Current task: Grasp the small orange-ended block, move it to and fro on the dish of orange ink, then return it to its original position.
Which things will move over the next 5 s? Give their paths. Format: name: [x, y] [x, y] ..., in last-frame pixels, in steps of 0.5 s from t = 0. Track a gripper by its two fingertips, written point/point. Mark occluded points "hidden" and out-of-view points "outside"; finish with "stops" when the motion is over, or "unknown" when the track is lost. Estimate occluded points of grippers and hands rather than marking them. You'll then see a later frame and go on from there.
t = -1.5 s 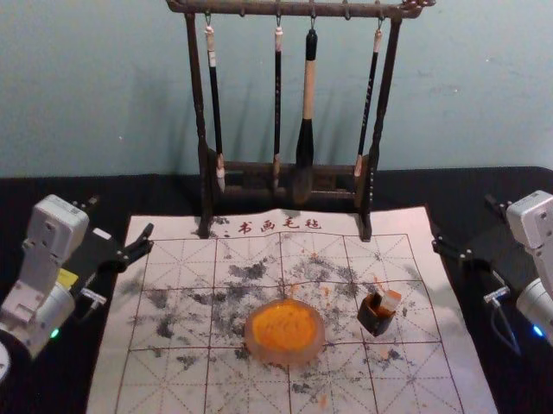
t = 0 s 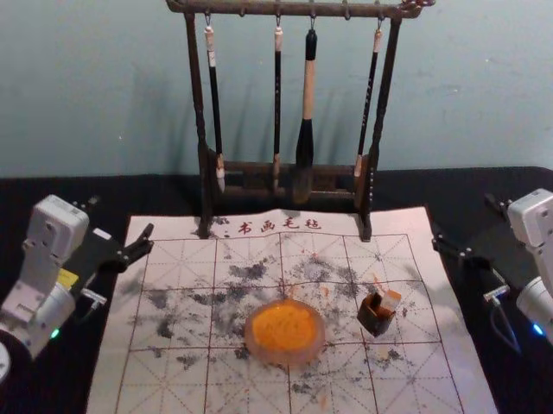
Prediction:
robot's right gripper: [435, 223]/[486, 196] [426, 218]/[475, 191] [397, 271]/[439, 233] [382, 316]/[418, 273] [384, 310]/[419, 271] [379, 314]/[412, 277] [376, 316]/[408, 280] [375, 316]/[408, 281] [376, 315]/[407, 281] [383, 306]/[399, 288] [392, 301]/[396, 296]

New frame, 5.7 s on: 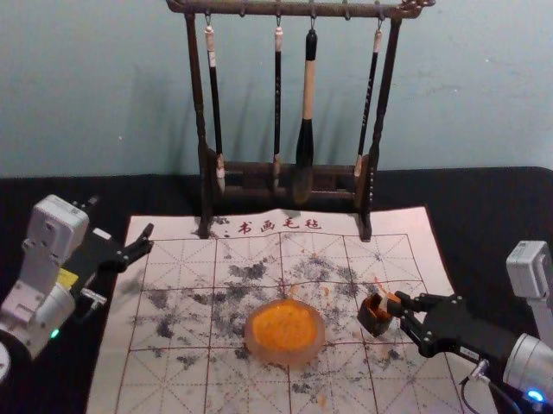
small orange-ended ink block: [385, 309] [387, 301] [391, 282] [379, 266] [341, 268] [311, 291] [294, 312] [286, 318] [287, 312] [293, 309] [297, 317]
robot's right gripper: [392, 301]/[396, 296] [393, 293]/[397, 288] [406, 270]/[411, 265] [389, 254]/[393, 249] [346, 254]/[350, 248] [312, 281]/[315, 275] [297, 303]/[300, 297] [288, 307]/[291, 301] [288, 298]/[291, 292] [299, 291]/[302, 285] [310, 301]/[313, 295]

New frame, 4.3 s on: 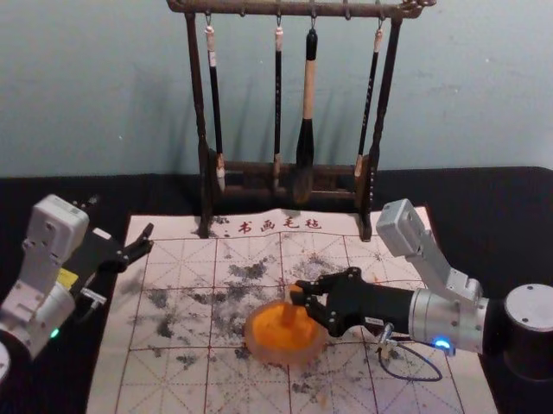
small orange-ended ink block: [291, 305] [295, 314] [299, 323] [297, 318] [293, 311] [291, 307] [298, 316] [297, 323] [286, 320] [291, 309] [305, 308]
robot's right gripper: [294, 291]/[297, 286] [307, 295]/[310, 290] [306, 311]/[309, 305] [291, 314]/[293, 308] [284, 304]/[287, 298] [298, 292]/[301, 286] [309, 300]/[312, 295] [302, 313]/[305, 307] [290, 309]/[293, 303] [298, 298]/[301, 292] [312, 297]/[315, 291]

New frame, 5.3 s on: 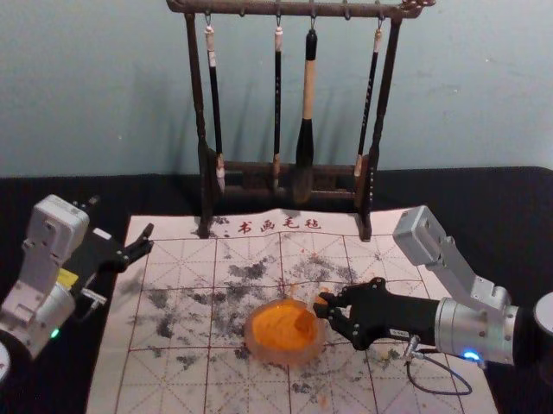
small orange-ended ink block: [311, 314] [304, 322] [301, 314] [304, 306] [309, 301] [311, 299] [335, 296] [363, 293] [391, 290] [393, 298] [392, 306]
robot's right gripper: [317, 305]/[320, 299] [309, 313]/[312, 307] [304, 306]/[307, 300] [312, 296]/[316, 290] [315, 292]/[318, 287] [315, 294]/[319, 288] [347, 272]/[351, 267] [391, 268]/[395, 263] [402, 282]/[406, 277] [405, 291]/[409, 286] [400, 299]/[405, 294]

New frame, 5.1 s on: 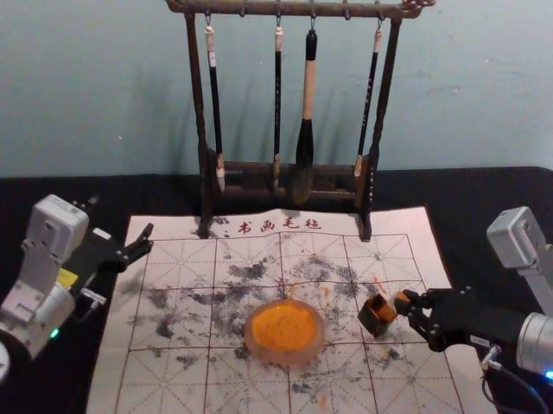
robot's right gripper: [399, 300]/[404, 296] [396, 303]/[400, 298] [392, 303]/[397, 298] [393, 302]/[397, 297] [393, 302]/[398, 297] [388, 305]/[399, 293] [380, 314]/[406, 284] [377, 318]/[410, 281] [374, 256]/[417, 221] [436, 224]/[493, 198] [444, 243]/[499, 222]

